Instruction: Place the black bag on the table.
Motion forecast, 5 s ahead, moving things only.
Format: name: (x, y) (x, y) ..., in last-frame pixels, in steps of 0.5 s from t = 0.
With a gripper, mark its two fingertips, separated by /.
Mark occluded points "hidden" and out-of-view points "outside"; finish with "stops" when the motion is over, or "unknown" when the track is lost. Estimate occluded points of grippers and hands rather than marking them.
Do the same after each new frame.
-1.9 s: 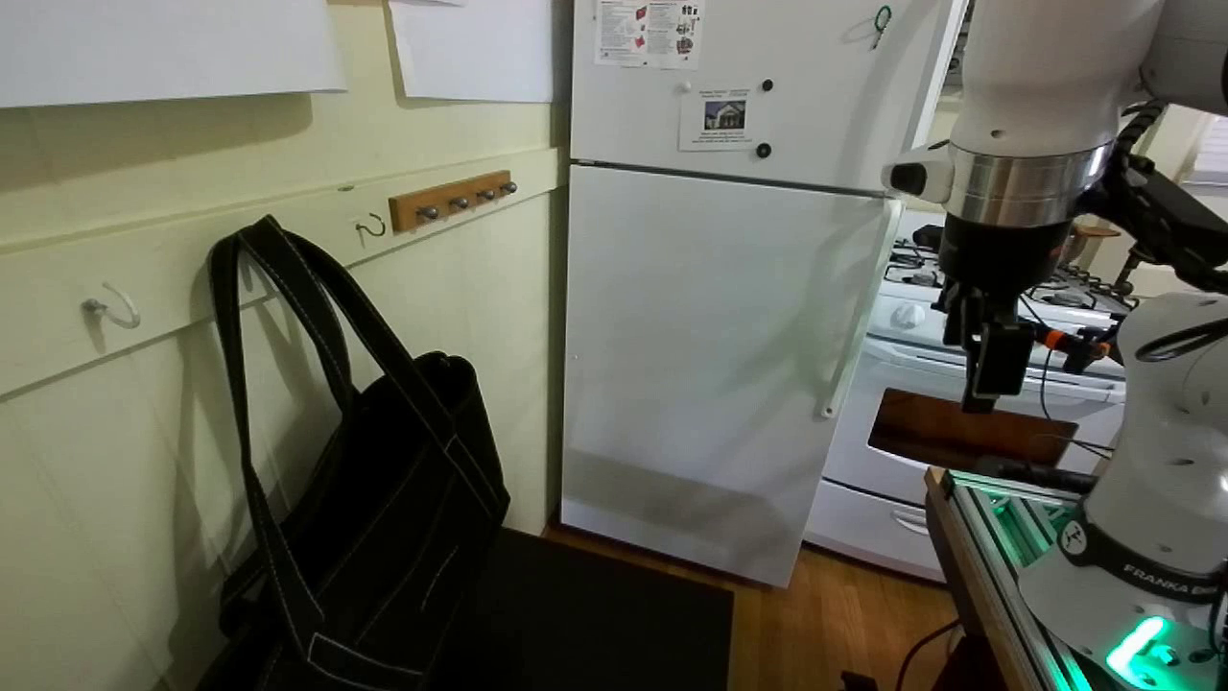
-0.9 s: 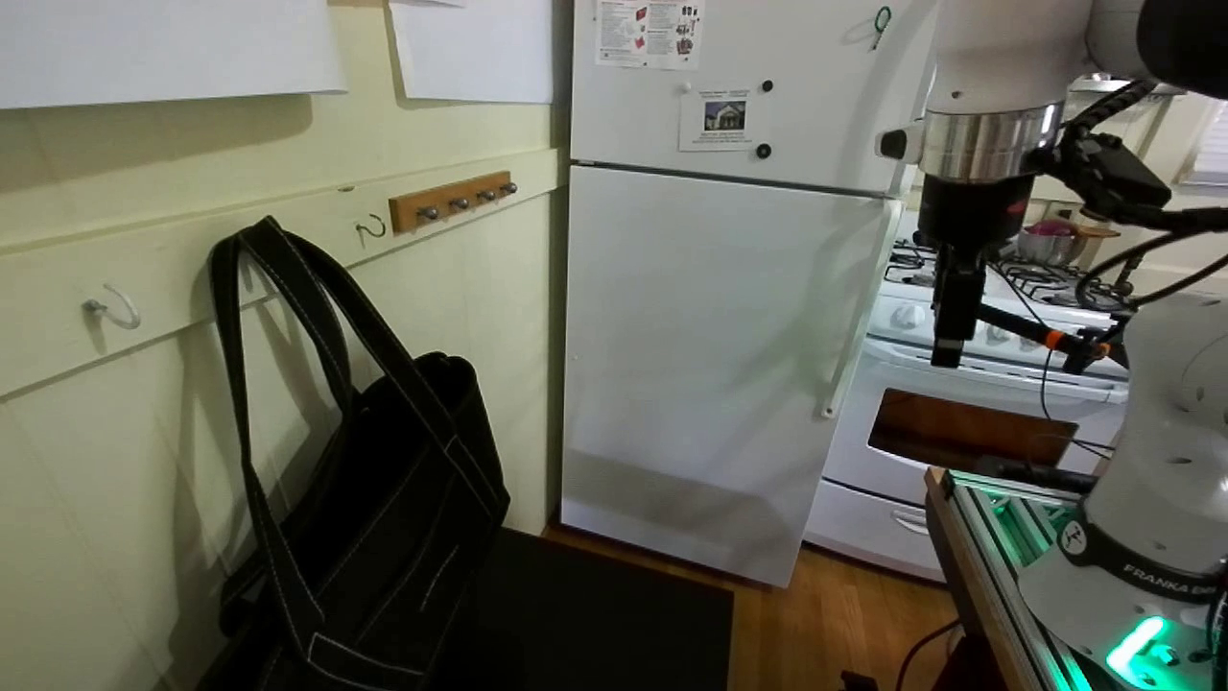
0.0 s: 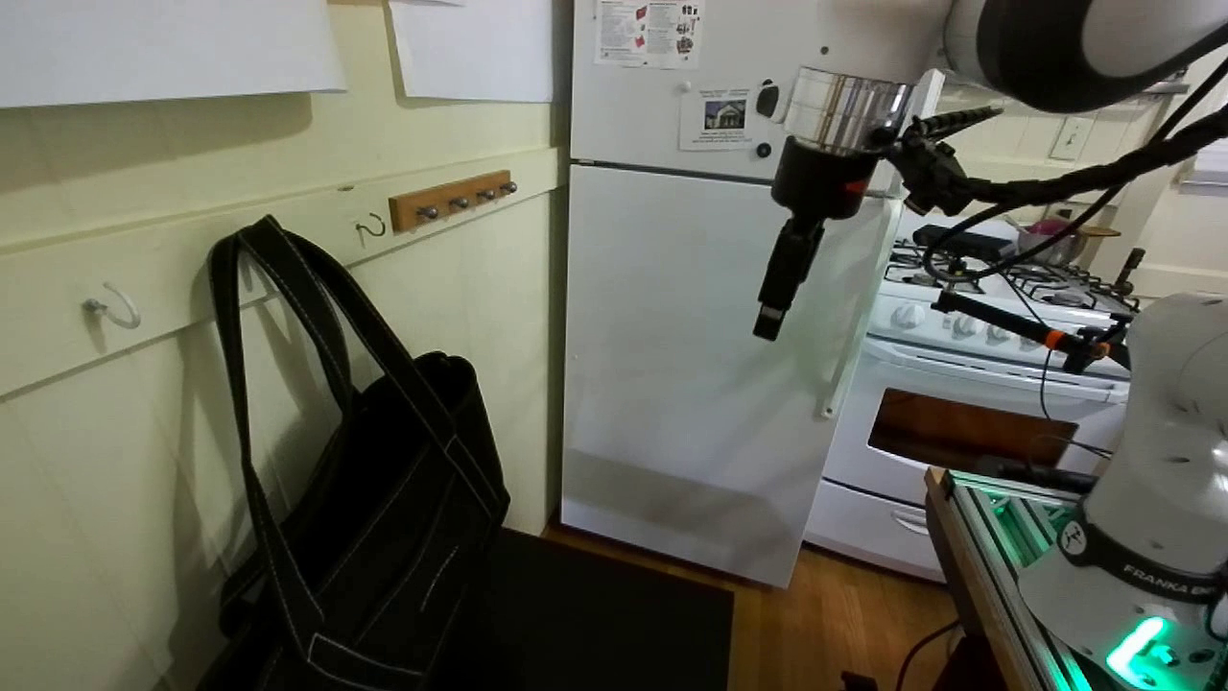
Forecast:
gripper: (780, 299)/(763, 336) (740, 322)/(727, 368) (738, 321)/(724, 366) (639, 273)/(624, 323) (533, 243)/(510, 286) (460, 248)/(435, 293) (456, 249)/(431, 294) (427, 266)/(396, 309) (398, 297)/(360, 336) (371, 306)/(328, 345) (350, 326)/(319, 356)

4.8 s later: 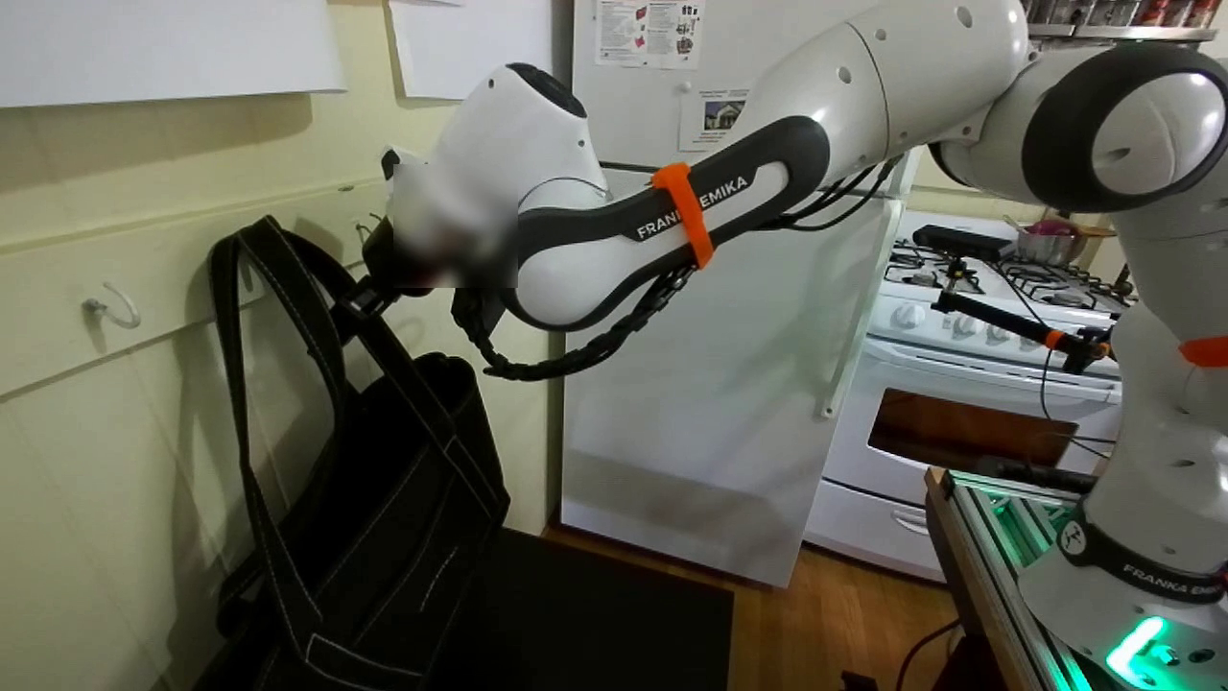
black tote bag: (365, 514) (363, 513) (360, 512) (356, 510) (351, 508) (354, 499) (359, 491) (366, 488) (375, 490) (385, 491) (398, 496)
gripper: (360, 318)/(320, 356) (339, 327)/(322, 343) (322, 318)/(321, 320) (301, 298)/(299, 299) (289, 267)/(287, 268) (281, 225)/(279, 226) (291, 192)/(288, 194) (311, 168)/(309, 169) (337, 146)/(335, 148) (372, 187)/(370, 189) (445, 242)/(444, 243)

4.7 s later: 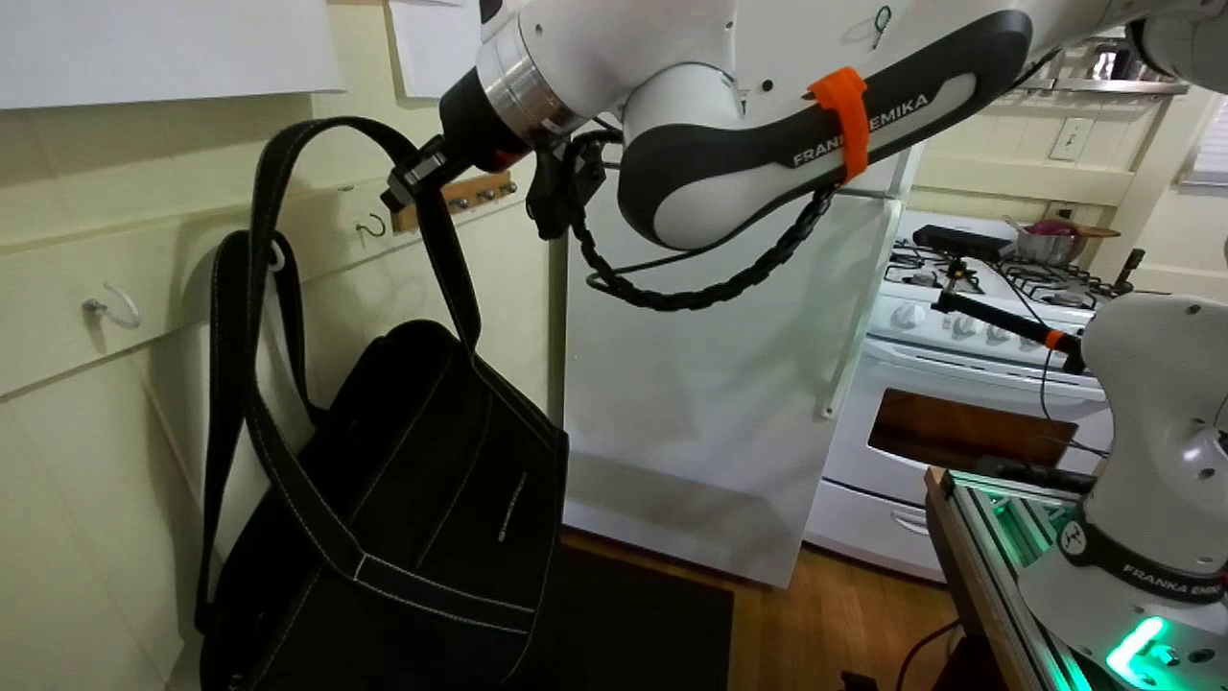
black tote bag: (388, 491) (403, 498) (419, 504) (428, 525) (422, 566) stops
gripper: (392, 202)/(390, 203) (467, 260)/(466, 261) (498, 290)/(497, 292) (503, 307)/(502, 308) (514, 304)/(497, 320) (526, 292)/(494, 320) (498, 298)/(467, 325) (464, 317)/(435, 347) (435, 334)/(409, 368) (410, 349)/(384, 386) (385, 371)/(369, 393)

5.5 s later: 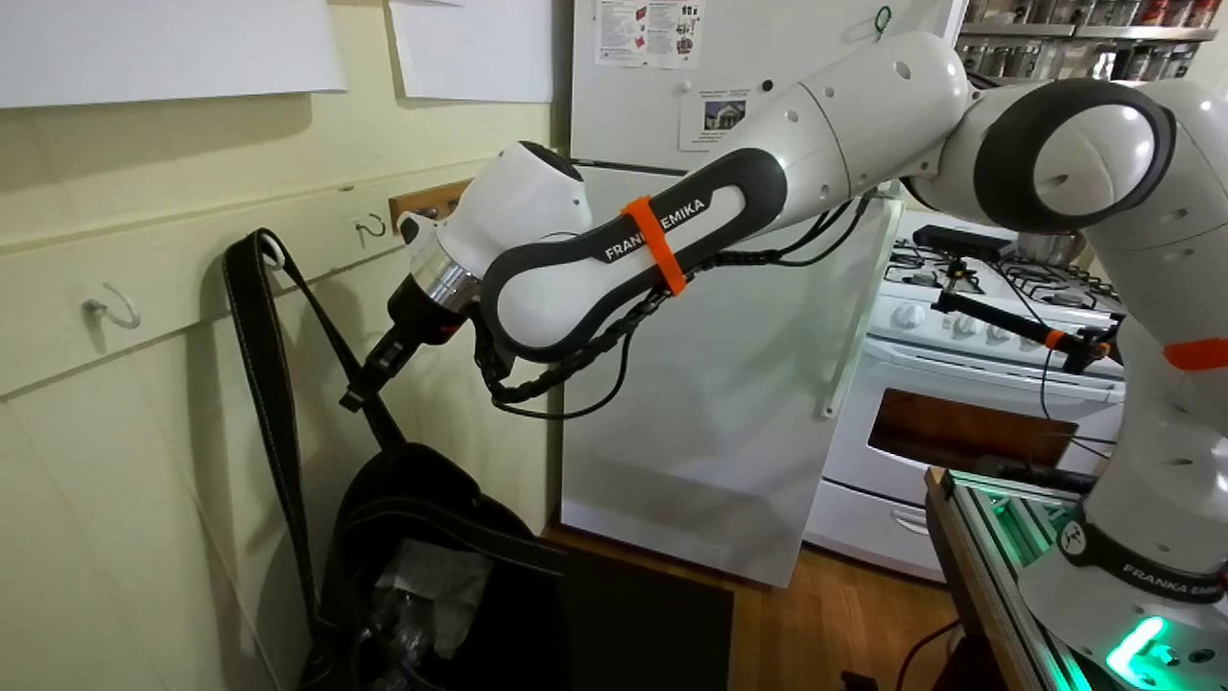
black tote bag: (422, 566) (417, 563) (411, 560) (407, 545) (403, 522) (413, 492) (426, 480) (449, 487) (476, 516) (484, 539) (480, 557)
gripper: (371, 377)/(350, 405) (353, 382)/(337, 403) (345, 374)/(340, 380) (319, 341)/(313, 348) (311, 290)/(305, 296) (324, 250)/(317, 256) (361, 226)/(354, 232) (406, 240)/(400, 246) (441, 280)/(436, 286) (462, 319)/(457, 324) (462, 347)/(457, 352)

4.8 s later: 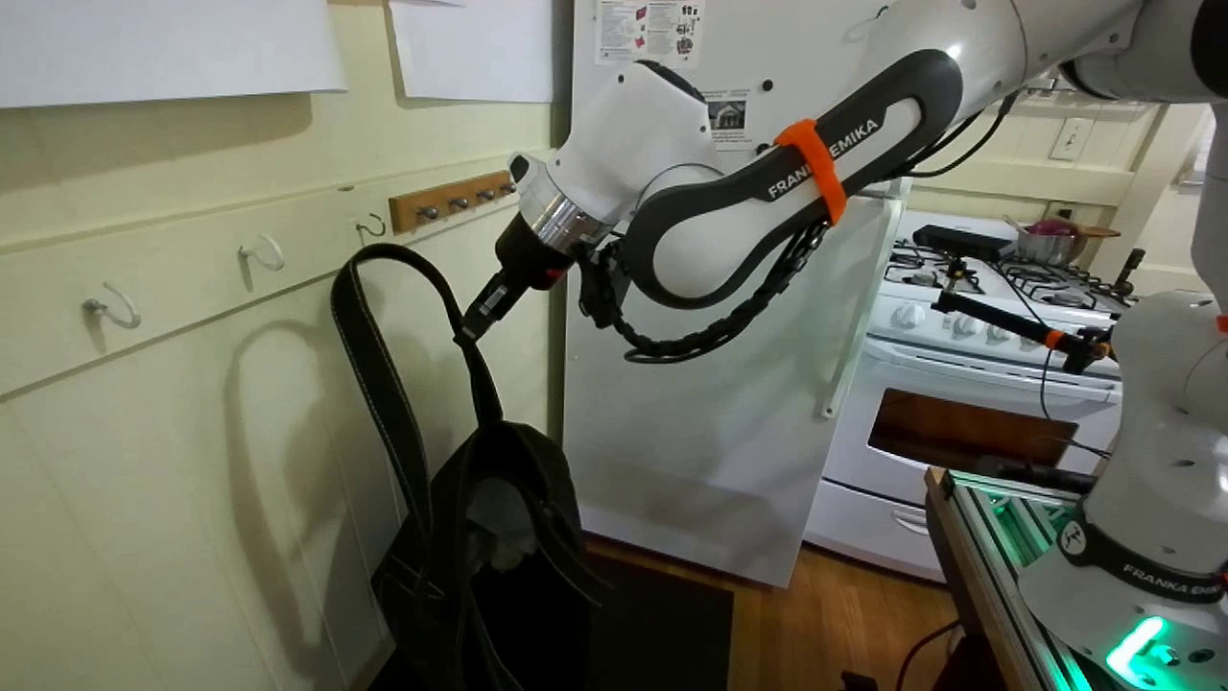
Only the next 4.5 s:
black tote bag: (480, 553) (480, 562) (480, 571) (536, 613) (549, 622) stops
gripper: (466, 338)/(461, 343) (453, 363)/(448, 369) (447, 381)/(442, 387) (456, 370)/(441, 388) (464, 346)/(435, 381) (469, 359)/(441, 392) (499, 367)/(475, 401) (546, 383)/(525, 420) (594, 389)/(574, 425) (616, 407)/(599, 445)

